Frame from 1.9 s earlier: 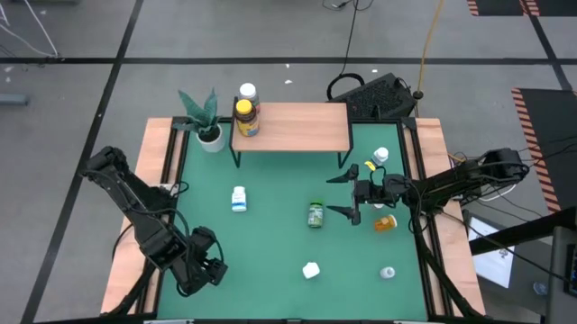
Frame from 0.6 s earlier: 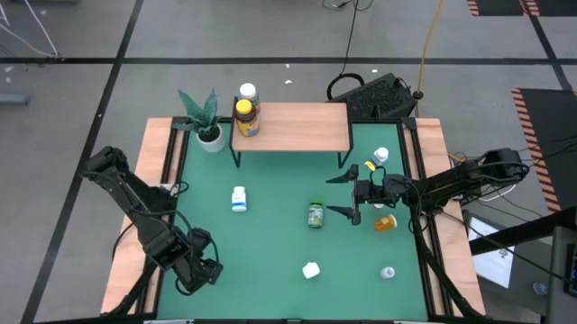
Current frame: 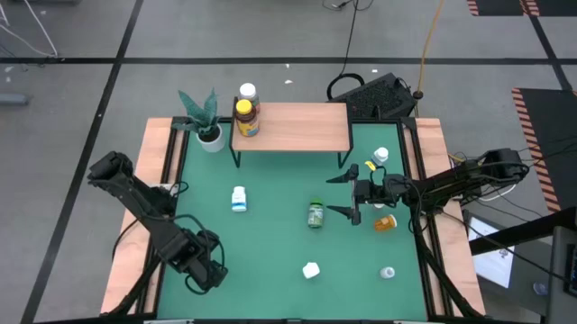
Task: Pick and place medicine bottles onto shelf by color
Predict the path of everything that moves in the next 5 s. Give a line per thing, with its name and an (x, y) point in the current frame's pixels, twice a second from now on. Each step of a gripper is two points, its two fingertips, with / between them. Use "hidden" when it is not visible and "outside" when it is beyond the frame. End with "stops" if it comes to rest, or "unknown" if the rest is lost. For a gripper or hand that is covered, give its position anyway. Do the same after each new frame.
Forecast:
white bottle with purple label: hidden hidden hidden (273, 223) (274, 215) (275, 214) (284, 211) (289, 202) (299, 194) stops
robot's left gripper: (197, 264)/(210, 272) (204, 258)/(215, 268) (230, 236)/(237, 250) (264, 212)/(263, 229) (280, 207)/(275, 224) (281, 206)/(276, 222) (290, 204)/(285, 220) (291, 188)/(293, 209) (301, 176)/(307, 201) (304, 182)/(309, 200) (302, 182)/(306, 198)
robot's right gripper: (326, 205)/(326, 181) (330, 211)/(326, 187) (313, 225)/(305, 203) (294, 233)/(286, 212) (290, 225)/(283, 204) (289, 225)/(282, 202) (286, 225)/(280, 202) (282, 211)/(281, 195) (291, 204)/(291, 187) stops

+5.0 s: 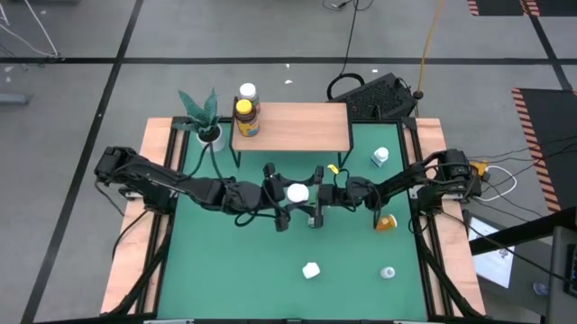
white bottle with purple label: (298, 193) (281, 173) (266, 154) (250, 140) (246, 138) (242, 137) stops
robot's left gripper: (302, 182)/(306, 198) (281, 161)/(287, 176) (266, 142)/(274, 155) (249, 126)/(260, 138) (245, 119)/(256, 130) (246, 119)/(255, 128) (246, 114)/(256, 123) (247, 112)/(257, 122) (251, 110)/(261, 120) stops
robot's right gripper: (290, 204)/(291, 186) (291, 197)/(296, 173) (294, 190)/(300, 168) stops

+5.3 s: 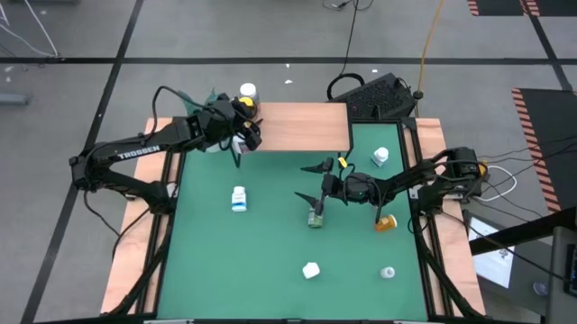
robot's left gripper: (253, 107)/(262, 119) (255, 102)/(264, 114) (263, 118)/(270, 133) (240, 156)/(245, 163) (235, 154)/(238, 157) (239, 142)/(241, 144) (238, 137)/(239, 138) (239, 140)/(241, 141) (238, 156)/(240, 158) (254, 174)/(260, 185) (271, 189)/(276, 202)

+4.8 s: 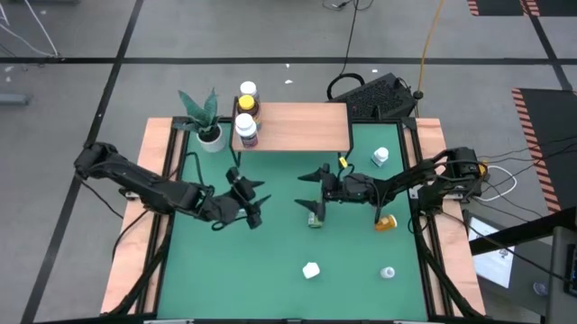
green bottle with green cap: (316, 213) (316, 213) (316, 213) (316, 213) (316, 213) (316, 213) (316, 213) (316, 213) (313, 213) (300, 214) (297, 208)
robot's left gripper: (266, 183)/(272, 195) (274, 188)/(278, 202) (282, 198)/(283, 212) (298, 208)/(299, 222) (299, 204)/(302, 222) (293, 204)/(299, 219) (286, 197)/(293, 211) (290, 200)/(296, 215) (292, 194)/(299, 210) (292, 193)/(299, 208) (282, 195)/(289, 210)
robot's right gripper: (294, 198)/(298, 177) (311, 199)/(315, 178) (331, 226)/(330, 207) (335, 234)/(331, 214) (342, 233)/(339, 213) (338, 219)/(343, 202) (340, 225)/(349, 213) (334, 222)/(344, 211) (313, 219)/(323, 210) (303, 221)/(308, 207) (301, 213)/(304, 201)

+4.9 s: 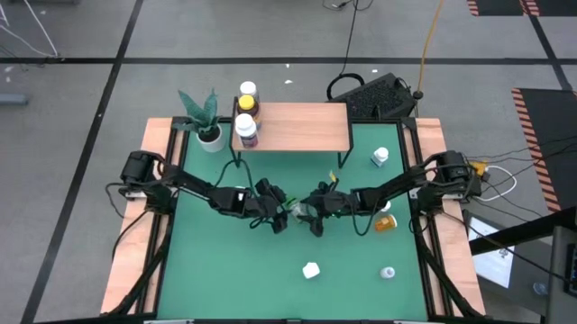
green bottle with green cap: (297, 209) (298, 204) (303, 198) (304, 195) (298, 187) (296, 168) (295, 148) (296, 145) (289, 149) stops
robot's left gripper: (285, 195)/(292, 210) (270, 188)/(278, 203) (271, 182)/(280, 196) (268, 187)/(277, 201) (269, 188)/(277, 202) (270, 187)/(278, 202) (269, 187)/(278, 202) (267, 189)/(275, 204) (273, 188)/(281, 205) (281, 187)/(292, 199) (278, 186)/(292, 193)
robot's right gripper: (301, 214)/(305, 201) (302, 206)/(303, 201) (306, 200)/(307, 194) (310, 209)/(313, 193) (307, 208)/(310, 195) (307, 204)/(308, 197) (304, 204)/(305, 198) (307, 223)/(308, 211) (309, 223)/(314, 211) (322, 196)/(329, 187) (339, 183)/(349, 174)

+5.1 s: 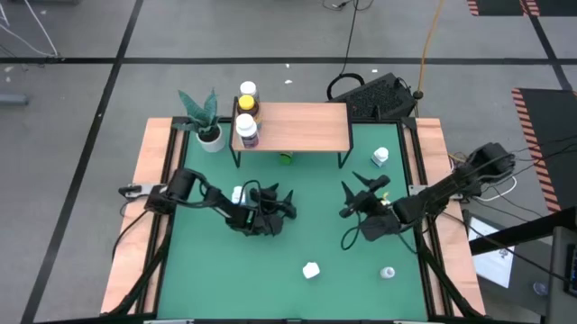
robot's left gripper: (278, 183)/(292, 189) (281, 174)/(295, 180) (291, 172)/(304, 179) (291, 174)/(305, 181) (285, 170)/(299, 176) (282, 169)/(296, 175) (281, 170)/(298, 177) (281, 168)/(296, 174) (279, 166)/(297, 173) (278, 160)/(295, 167) (279, 158)/(293, 164)

